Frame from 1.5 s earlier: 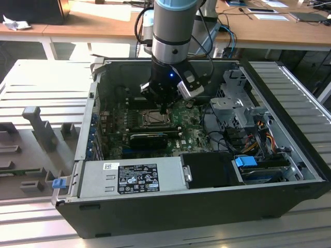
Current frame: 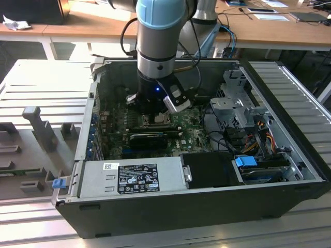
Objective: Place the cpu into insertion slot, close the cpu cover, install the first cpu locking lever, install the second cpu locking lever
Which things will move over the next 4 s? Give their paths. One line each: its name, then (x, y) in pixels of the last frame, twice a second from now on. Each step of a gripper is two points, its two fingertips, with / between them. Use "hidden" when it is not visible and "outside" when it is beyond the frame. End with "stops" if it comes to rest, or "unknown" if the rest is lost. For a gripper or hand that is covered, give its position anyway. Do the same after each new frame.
gripper: (152, 122)/(152, 122) (149, 124)/(149, 124) (148, 126)/(147, 126) (145, 126)/(145, 126) (143, 127)/(143, 127) (142, 128)/(142, 128) (142, 127)/(142, 127) (142, 127)/(142, 127) (141, 124)/(141, 124)

